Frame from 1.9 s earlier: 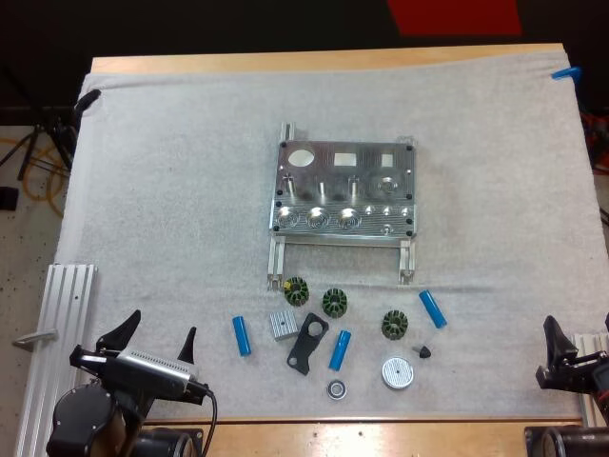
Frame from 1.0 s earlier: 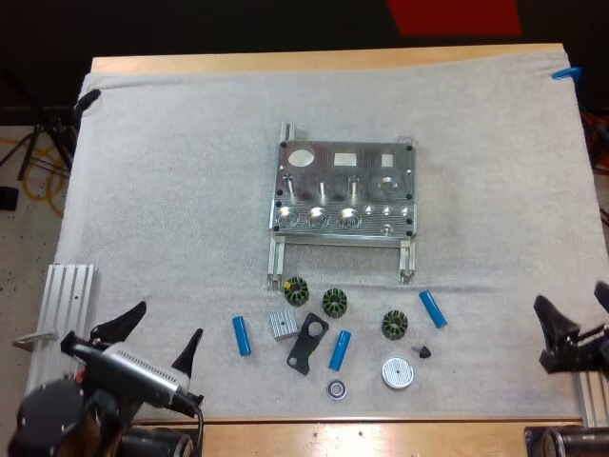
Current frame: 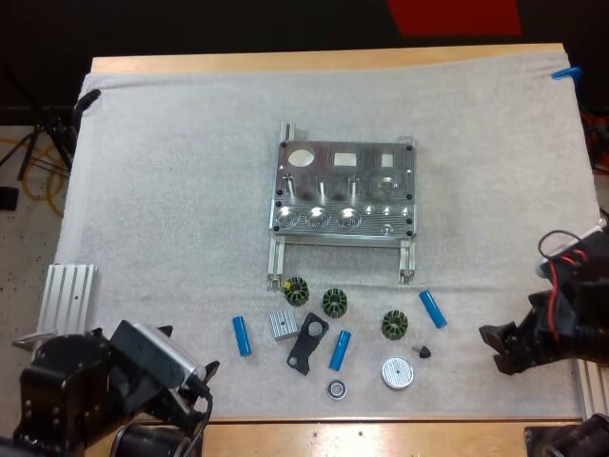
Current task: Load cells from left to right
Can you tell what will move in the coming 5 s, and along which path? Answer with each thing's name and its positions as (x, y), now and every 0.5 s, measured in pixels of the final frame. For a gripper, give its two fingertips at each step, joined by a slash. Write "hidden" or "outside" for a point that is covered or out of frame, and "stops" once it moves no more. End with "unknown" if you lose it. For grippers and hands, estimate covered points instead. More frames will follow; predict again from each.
blue cylindrical battery cell: (242, 336) (242, 336) (242, 336) hidden (242, 336) (241, 335) (245, 307) (266, 313) (281, 328) (281, 335) hidden
robot's left gripper: (170, 333)/(215, 359) (192, 311)/(236, 322) (208, 317)/(250, 319) (221, 322)/(263, 329) (234, 329)/(271, 335) (247, 331)/(260, 333) (250, 300)/(262, 306) (270, 305)/(279, 315) (286, 318)/(294, 331) (290, 325)/(298, 338) (290, 325)/(298, 338)
robot's right gripper: (487, 333)/(525, 290) (470, 305)/(510, 265) (466, 295)/(506, 256) (466, 295)/(506, 255) (466, 295)/(506, 255) (464, 291)/(505, 252) (433, 270)/(472, 235) (386, 283)/(408, 250) (329, 314)/(347, 282) (302, 324)/(316, 299) (292, 324)/(304, 300)

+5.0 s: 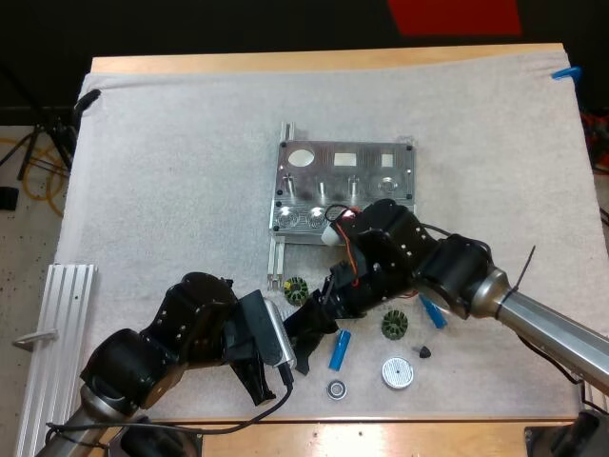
robot's left gripper: (290, 325)/(298, 338) (291, 324)/(298, 338) (297, 324)/(304, 337) (296, 323)/(304, 336) (294, 318)/(304, 337) (292, 302)/(312, 343) (265, 297)/(291, 339) (265, 286)/(294, 326) (276, 263)/(307, 299) (281, 257)/(313, 292) (281, 256)/(313, 291)
robot's right gripper: (292, 324)/(304, 300) (290, 325)/(298, 307) (290, 328)/(296, 318) (292, 329)/(297, 319) (292, 327)/(297, 317) (296, 316)/(302, 306) (329, 252)/(339, 243) (355, 206)/(366, 196) (370, 193)/(381, 185) (369, 197)/(379, 189) (366, 193)/(376, 185)

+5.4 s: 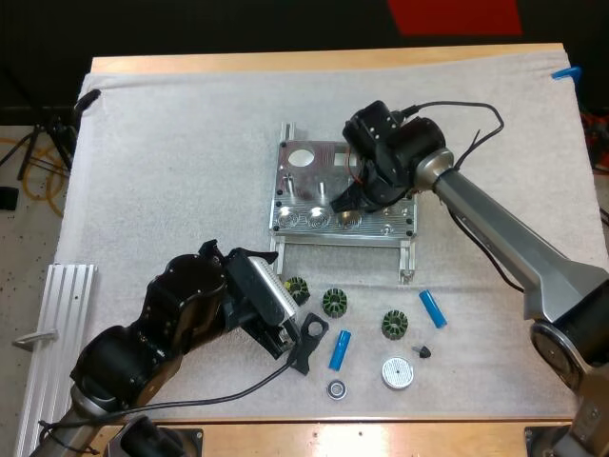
robot's left gripper: (281, 256)/(313, 291) (281, 256)/(313, 291) (281, 256)/(313, 291) (281, 256)/(313, 291) (281, 256)/(313, 291) (281, 256)/(313, 291) (281, 256)/(313, 291) (285, 259)/(316, 295) (307, 291)/(337, 328) (337, 320)/(370, 349) (339, 340)/(374, 360)
robot's right gripper: (367, 198)/(377, 189) (367, 200)/(376, 191) (368, 202)/(378, 194) (366, 198)/(376, 189) (367, 197)/(377, 189) (368, 200)/(378, 191) (361, 211)/(386, 189) (361, 179)/(393, 151) (393, 215)/(428, 184) (415, 336)/(440, 297) (418, 341)/(444, 302)

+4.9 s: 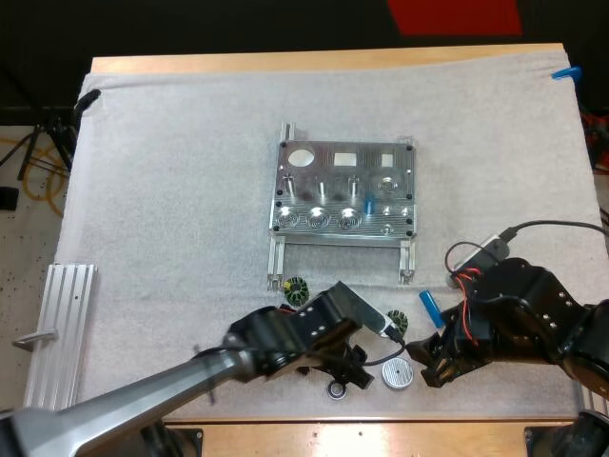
blue cylindrical battery cell: hidden hidden hidden hidden hidden (368, 299) hidden hidden hidden (399, 236) (388, 217)
robot's left gripper: (340, 336)/(376, 357) (341, 345)/(374, 367) (351, 350)/(364, 359) (354, 316)/(364, 328) (369, 295)/(376, 310) (377, 290)/(384, 305) (389, 289)/(396, 304) (389, 288)/(396, 304) (381, 273)/(398, 309) (340, 267)/(375, 310) (322, 280)/(361, 317)
robot's right gripper: (414, 348)/(439, 308) (438, 322)/(471, 287) (445, 314)/(480, 282) (472, 270)/(512, 251) (419, 274)/(441, 252) (381, 294)/(396, 272) (380, 291)/(390, 275) (381, 286)/(386, 278) (381, 285)/(387, 277) (397, 259)/(406, 251) (403, 205)/(414, 196)

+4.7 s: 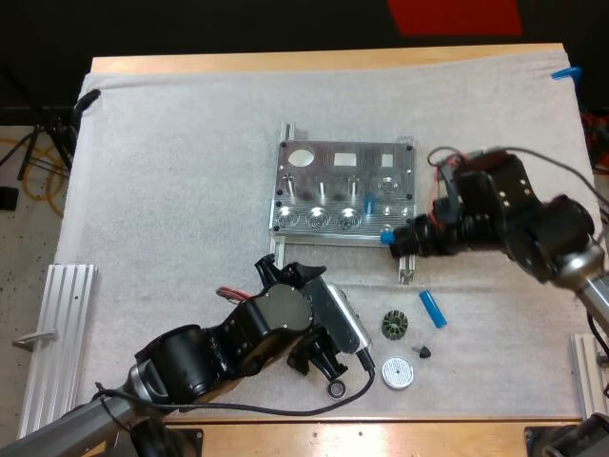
blue cylindrical battery cell: (399, 236) (381, 205) hidden hidden hidden (390, 202) (390, 202) (389, 202) hidden hidden (388, 204)
robot's left gripper: (330, 274)/(366, 315) (317, 279)/(357, 315) stops
robot's right gripper: (398, 231)/(408, 223) (399, 192)/(409, 183) (393, 193)/(402, 184) (390, 198)/(399, 189) (387, 201)/(395, 192) (383, 196)/(391, 187) (383, 197)/(392, 189) (382, 198)/(391, 189) (374, 205)/(403, 177) (384, 186)/(416, 154) (427, 212)/(468, 178)

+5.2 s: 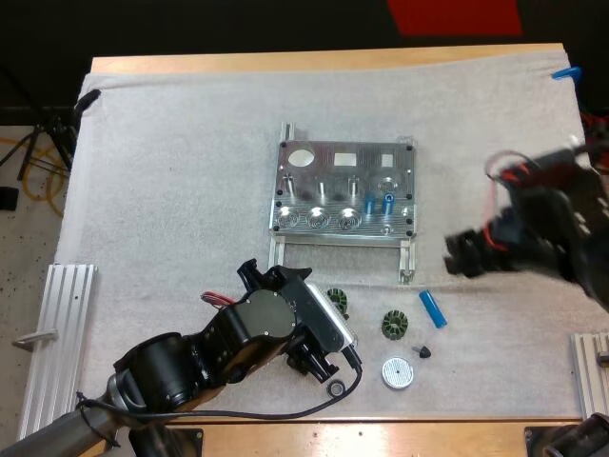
robot's left gripper: (316, 276)/(354, 316) (330, 284)/(363, 329) (389, 269)/(410, 321) (427, 265)/(429, 316) (454, 284)/(465, 331) (458, 284)/(488, 320) (450, 285)/(478, 320) (451, 285)/(478, 320) (422, 287)/(443, 325) (428, 298)/(448, 325) (426, 302)/(446, 323)
robot's right gripper: (453, 244)/(497, 213) (508, 324)/(556, 293) (526, 366)/(572, 335) stops

